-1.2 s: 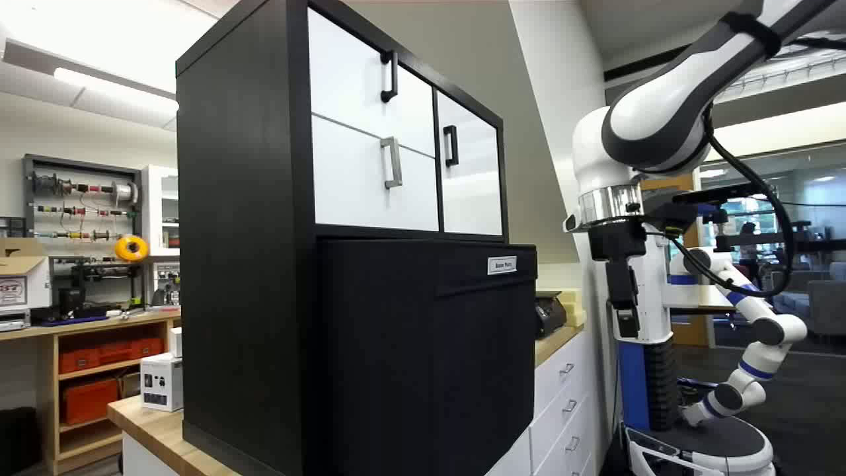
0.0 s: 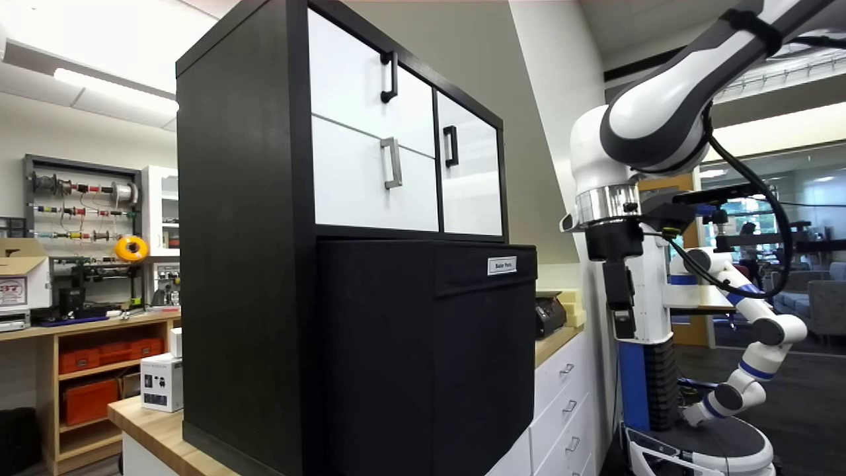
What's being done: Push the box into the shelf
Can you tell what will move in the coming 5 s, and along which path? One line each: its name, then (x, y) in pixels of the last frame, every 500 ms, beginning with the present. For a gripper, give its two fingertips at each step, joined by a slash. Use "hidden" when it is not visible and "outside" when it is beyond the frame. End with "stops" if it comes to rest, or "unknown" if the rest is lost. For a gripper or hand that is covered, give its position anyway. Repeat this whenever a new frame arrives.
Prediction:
black fabric storage box: (418, 358) (418, 358) (418, 358) (418, 358) (418, 358) (417, 358) (410, 357) (393, 354) (382, 354) (371, 353) (363, 353)
black robot gripper: (627, 338)/(623, 331) (603, 349)/(610, 340) (580, 360)/(597, 350) (556, 357)/(572, 352) (533, 353)/(545, 352) (515, 362)/(522, 358) (492, 352)/(499, 349) (465, 347)/(472, 344) (443, 348)/(450, 345) (422, 349)/(429, 346) (412, 353)/(420, 349)

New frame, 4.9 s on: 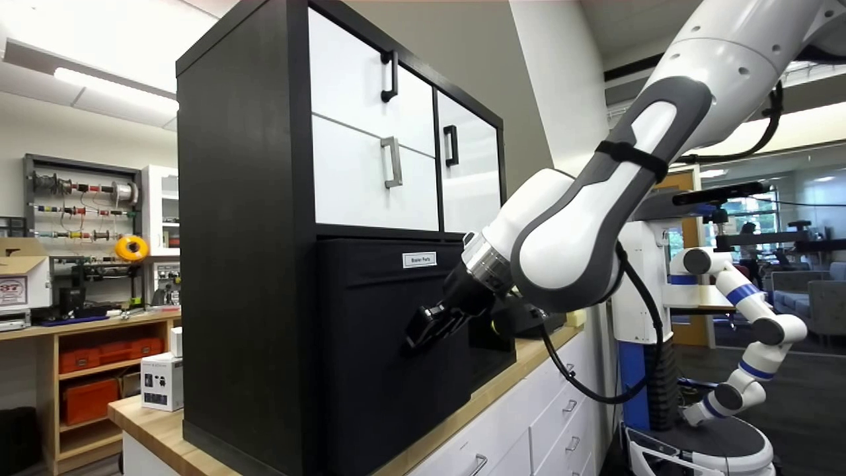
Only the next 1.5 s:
black robot gripper: (406, 350)/(414, 346) (429, 361)/(437, 357) (451, 371)/(459, 367) (467, 378)/(475, 374)

